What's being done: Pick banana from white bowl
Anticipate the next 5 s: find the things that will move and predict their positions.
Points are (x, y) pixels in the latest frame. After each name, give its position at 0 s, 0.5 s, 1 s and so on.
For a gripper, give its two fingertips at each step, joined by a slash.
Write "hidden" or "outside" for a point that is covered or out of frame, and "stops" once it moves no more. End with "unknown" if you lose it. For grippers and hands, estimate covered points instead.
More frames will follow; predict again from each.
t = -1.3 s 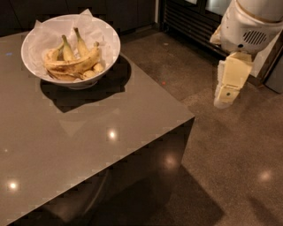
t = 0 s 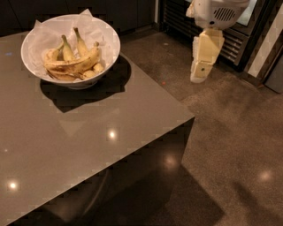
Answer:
robot gripper: (196, 80)/(187, 15) (180, 67)/(166, 4) (170, 61)/(154, 1) (163, 56)/(146, 0) (151, 51)/(131, 0) (142, 48)/(117, 0) (134, 49)/(104, 1) (126, 51)/(91, 2) (115, 54)/(79, 7) (105, 58)/(73, 13) (93, 59)/(70, 22)

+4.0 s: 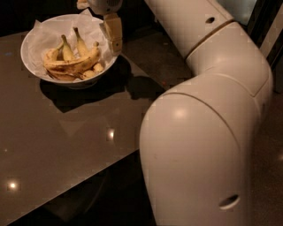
robot gripper: (115, 54)/(79, 7) (105, 58)/(73, 13) (93, 59)/(70, 22) (84, 59)/(69, 30) (83, 62)/(70, 34) (80, 66)/(71, 41) (79, 70)/(71, 46) (78, 73)/(70, 51) (78, 76)/(70, 56) (79, 77)/(72, 58) (78, 74)/(76, 60)

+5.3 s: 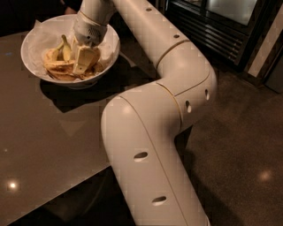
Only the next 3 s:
spotted yellow banana: (74, 65) (74, 60) (77, 56) (75, 57) (72, 57) (70, 63) (68, 69)
robot gripper: (78, 74)/(76, 60) (79, 70)/(77, 56) (83, 67)/(80, 52) (80, 69)/(78, 53) (77, 72)/(76, 55) (75, 77)/(73, 60) (73, 83)/(71, 64)

